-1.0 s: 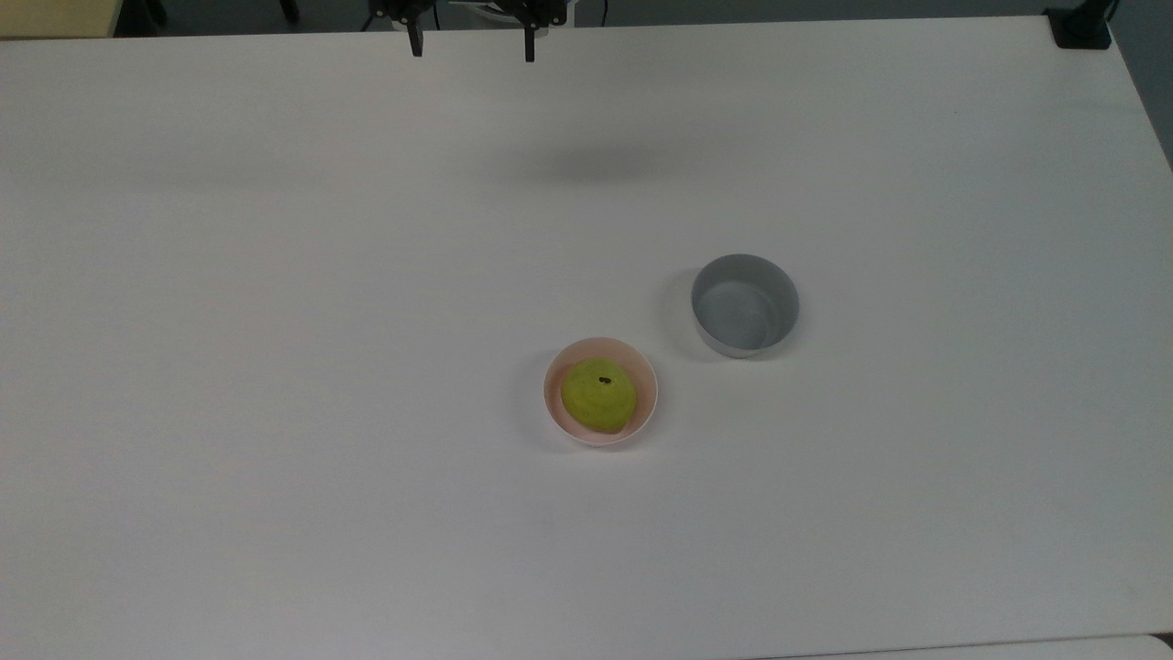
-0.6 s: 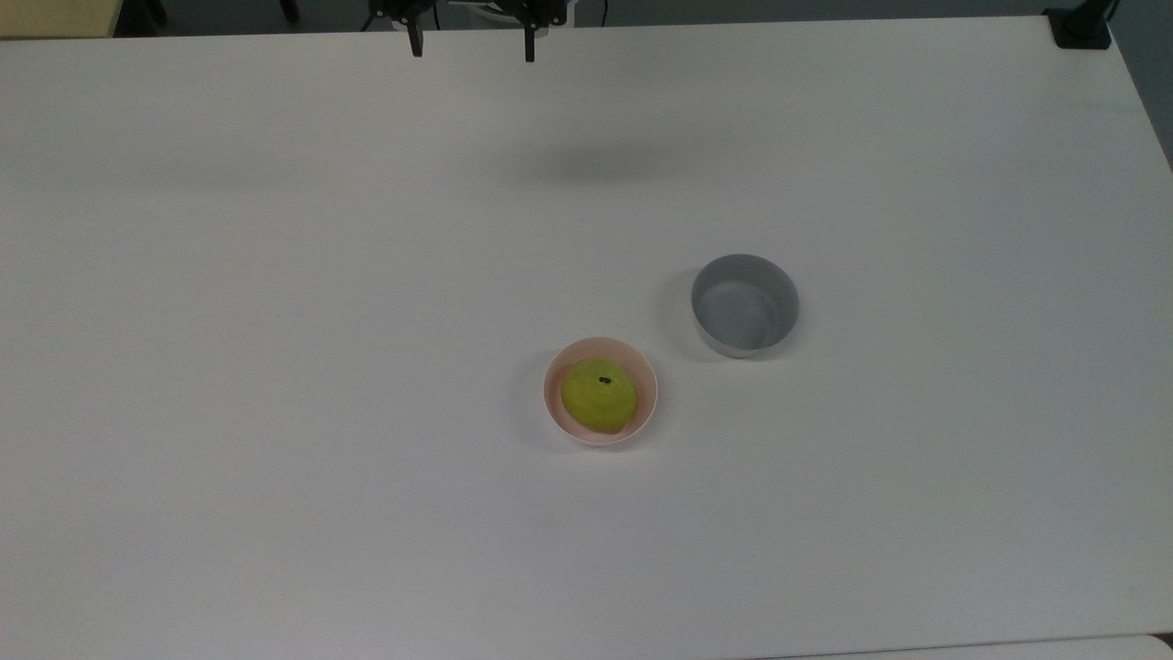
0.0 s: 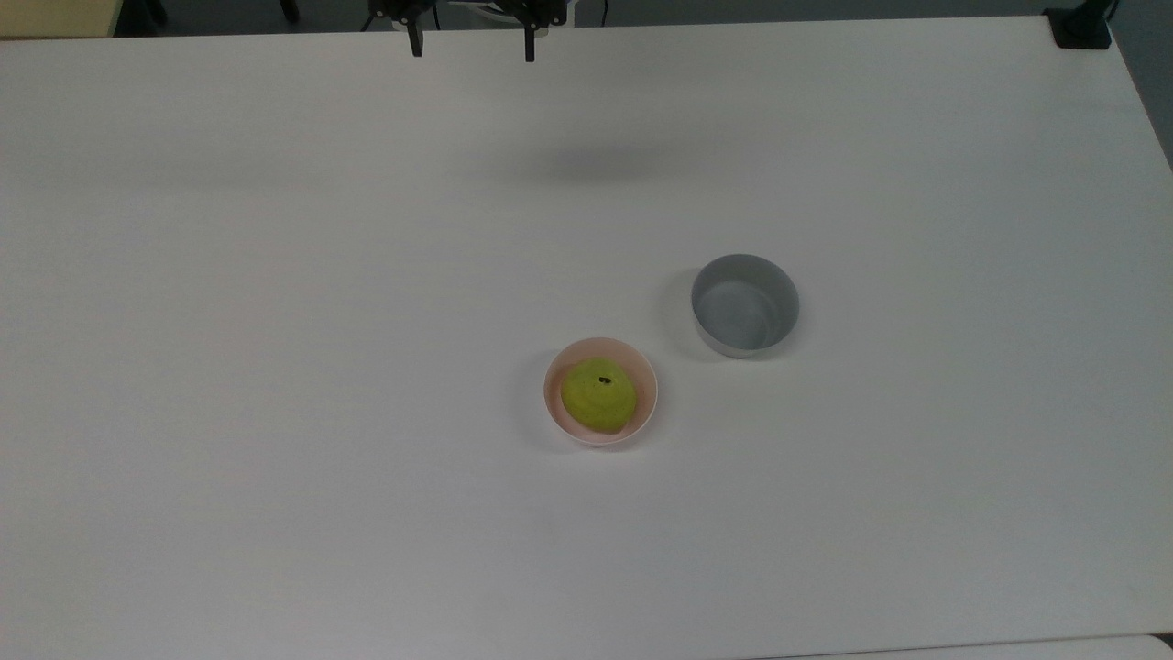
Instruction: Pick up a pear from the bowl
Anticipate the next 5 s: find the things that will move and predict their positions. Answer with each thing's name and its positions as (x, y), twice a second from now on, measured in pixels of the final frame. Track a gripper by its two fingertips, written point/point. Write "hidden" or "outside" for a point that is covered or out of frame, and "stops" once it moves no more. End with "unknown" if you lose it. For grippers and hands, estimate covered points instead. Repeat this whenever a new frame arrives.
green pear: (599, 394) (599, 394) (599, 394) (599, 394) (599, 394) (599, 394) (599, 394) (598, 404) (598, 405) (599, 404) (593, 367)
gripper: (413, 41)/(521, 47) (413, 42)/(521, 47) (421, 92)/(528, 94) (459, 199)/(561, 196) (519, 320)/(611, 310) (546, 374)/(632, 361) (552, 389)/(630, 377) (567, 394)/(618, 386) (569, 395)/(617, 387) (570, 396)/(619, 388) (565, 363)/(616, 355)

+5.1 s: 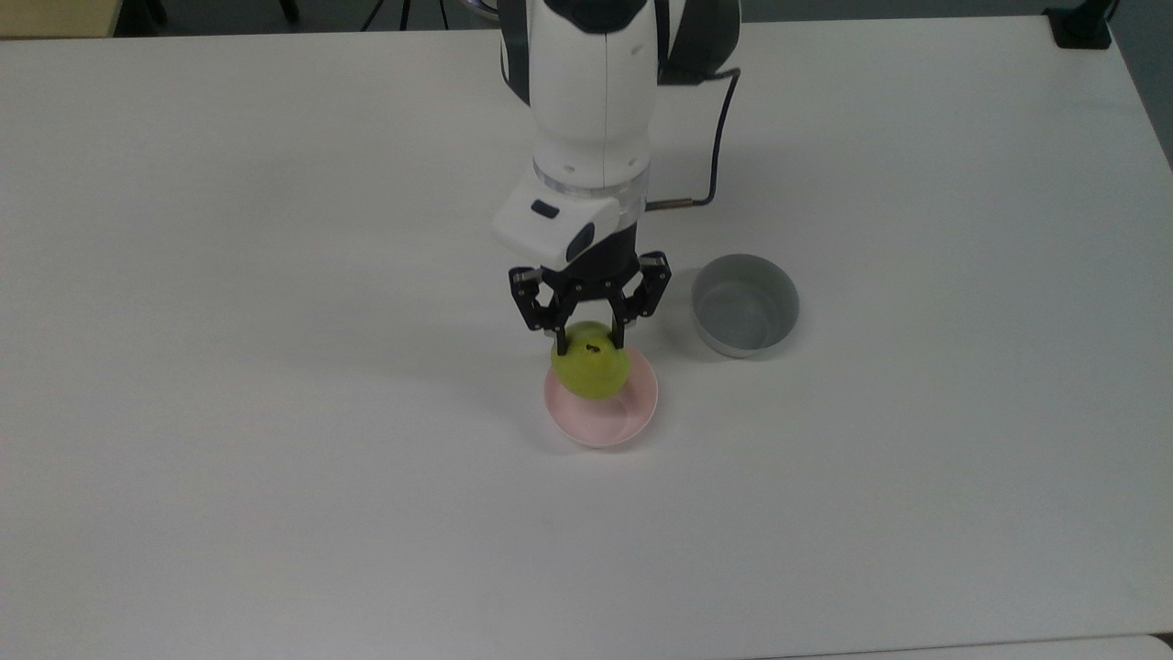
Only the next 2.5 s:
green pear: (592, 361) (480, 350) (442, 410) (440, 458) stops
gripper: (562, 352)/(614, 345) (450, 317)/(509, 317) (406, 402)/(461, 403) (400, 444)/(456, 445) (369, 418)/(465, 420) (404, 198)/(512, 202)

